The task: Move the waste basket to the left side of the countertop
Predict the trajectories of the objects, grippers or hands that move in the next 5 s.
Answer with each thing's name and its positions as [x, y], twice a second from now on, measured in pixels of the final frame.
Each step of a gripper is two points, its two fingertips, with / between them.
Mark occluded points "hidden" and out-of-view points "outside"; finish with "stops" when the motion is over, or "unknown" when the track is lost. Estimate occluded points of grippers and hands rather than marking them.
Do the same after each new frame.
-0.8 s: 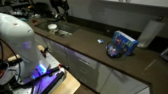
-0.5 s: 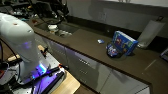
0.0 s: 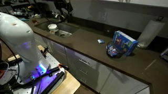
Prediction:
gripper: [71, 15]/[63, 14] [86, 18]/[79, 18] [96, 24]/[89, 23] [102, 31]/[96, 29] [105, 38]/[100, 35] [108, 42]/[104, 39] [111, 43]/[107, 40] [111, 43]/[108, 41] [111, 43]/[108, 41] [110, 43]/[108, 41] [111, 43]/[107, 40]

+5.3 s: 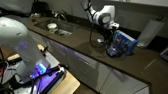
black mesh waste basket with wrappers: [115, 50] [114, 50] [114, 50] [112, 49] [104, 45] [93, 40] [82, 35] [78, 35] stops
gripper: [109, 45]/[105, 41] [108, 47]/[106, 44] [110, 45]/[110, 44] [108, 44]/[108, 44] [99, 41]/[99, 41] [87, 35]/[87, 35] [76, 33]/[76, 33] [71, 34]/[71, 34] [72, 33]/[68, 33] [72, 31]/[66, 32] [76, 29]/[70, 28]

